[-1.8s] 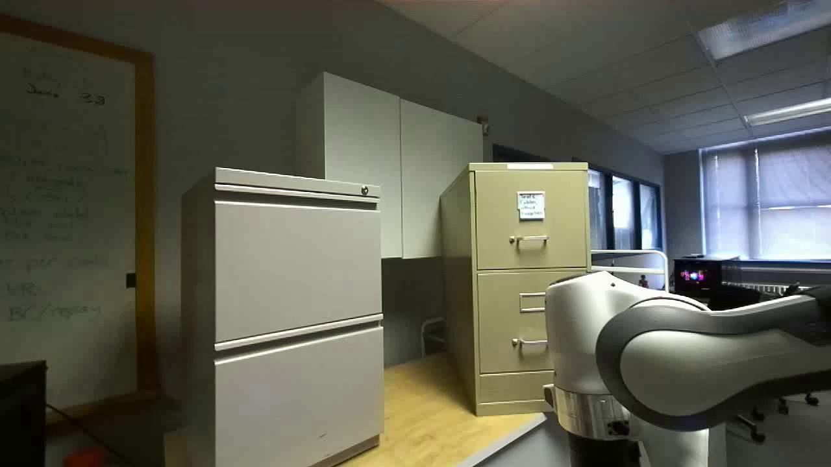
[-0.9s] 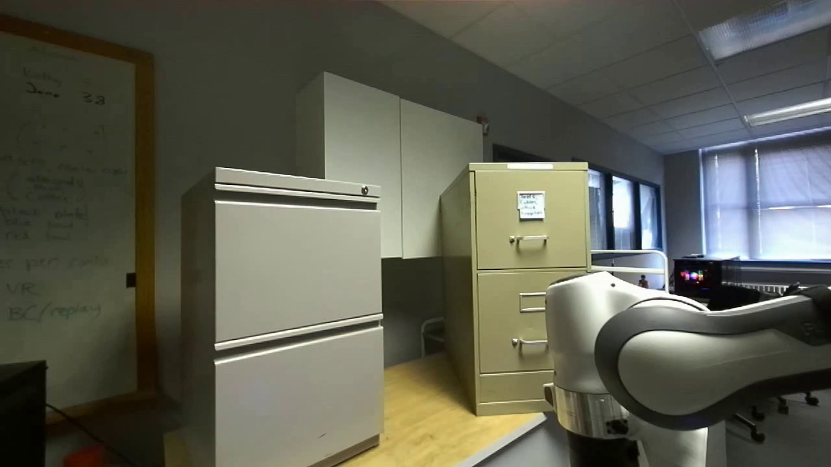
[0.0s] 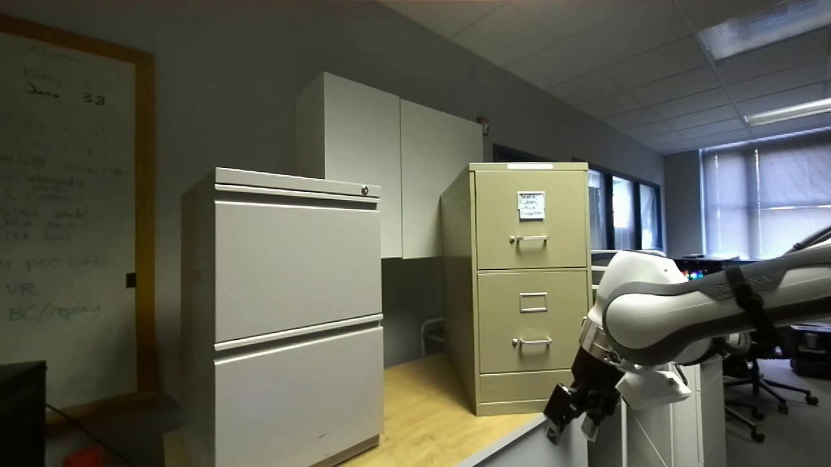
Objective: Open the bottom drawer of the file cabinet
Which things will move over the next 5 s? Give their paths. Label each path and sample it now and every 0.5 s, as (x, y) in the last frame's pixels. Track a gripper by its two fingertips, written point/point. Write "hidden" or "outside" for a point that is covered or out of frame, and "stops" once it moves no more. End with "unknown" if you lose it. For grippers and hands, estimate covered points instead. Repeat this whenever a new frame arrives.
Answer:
gripper: (587, 434)/(555, 441) (597, 389)/(568, 387) (582, 354)/(558, 346) (566, 340)/(549, 325) (567, 343)/(554, 321) (564, 355)/(550, 329) (556, 347)/(542, 320) (551, 359)/(534, 333) (557, 363)/(540, 337) (550, 355)/(542, 343) (543, 348)/(540, 345)

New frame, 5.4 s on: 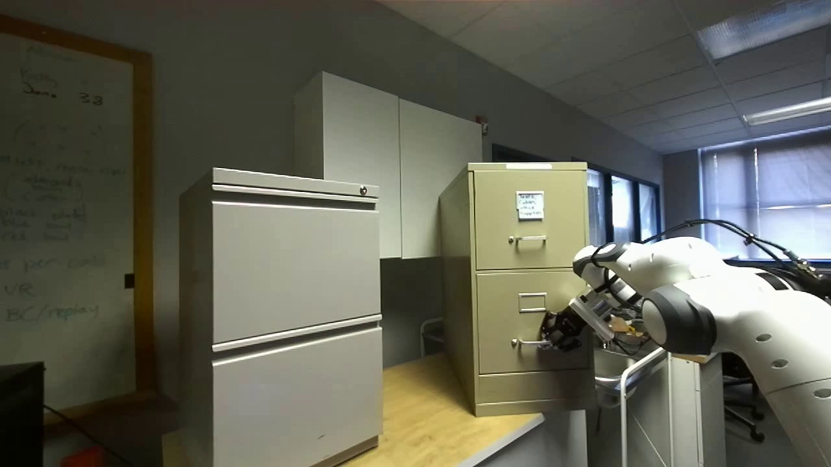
olive file cabinet drawer with empty label holder: (534, 320) (534, 320) (534, 320) (534, 320) (534, 320) (534, 320) (534, 321) (538, 326) (546, 334) (561, 344) (582, 359)
gripper: (543, 349)/(540, 346) (544, 350)/(541, 347) (544, 350)/(540, 348) (543, 350)/(540, 347) (543, 349)/(540, 347) (542, 349)/(539, 346) (543, 348)/(539, 346) (551, 355)/(547, 353) (564, 366)/(560, 364) (577, 386)/(572, 383) (599, 411)/(594, 408)

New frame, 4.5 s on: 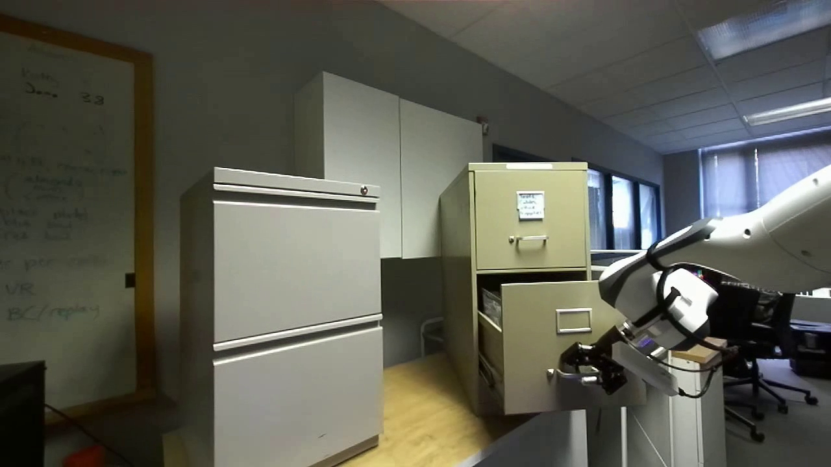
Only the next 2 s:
olive file cabinet drawer with empty label holder: (562, 345) (583, 360) (589, 365) (595, 368) (597, 370)
gripper: (577, 387)/(573, 384) (600, 413)/(595, 410) (627, 424)/(611, 416) (658, 429)/(616, 413) (659, 410)/(610, 403)

